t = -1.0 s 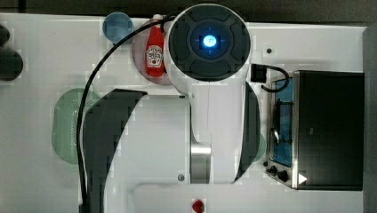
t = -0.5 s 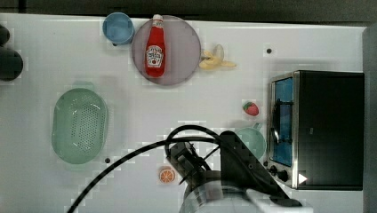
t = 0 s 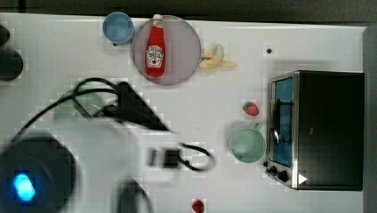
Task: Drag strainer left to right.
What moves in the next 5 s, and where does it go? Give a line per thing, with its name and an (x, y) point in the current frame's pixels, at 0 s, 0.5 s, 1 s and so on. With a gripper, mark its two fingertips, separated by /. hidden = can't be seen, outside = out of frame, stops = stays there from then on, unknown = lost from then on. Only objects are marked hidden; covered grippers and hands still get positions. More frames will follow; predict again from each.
green oval strainer: (80, 125) (80, 125) (80, 125) (83, 126) (98, 125) (102, 123) (110, 120) (135, 119) (162, 121) (186, 122) (202, 124)
gripper: (151, 154)/(123, 121) (88, 158)/(74, 131) (75, 149)/(69, 123) (98, 150)/(96, 126) (116, 136)/(117, 113) (118, 137)/(118, 114) (129, 133)/(130, 110) (148, 132)/(150, 109) (176, 137)/(178, 114) (198, 138)/(200, 115) (216, 138)/(218, 116)

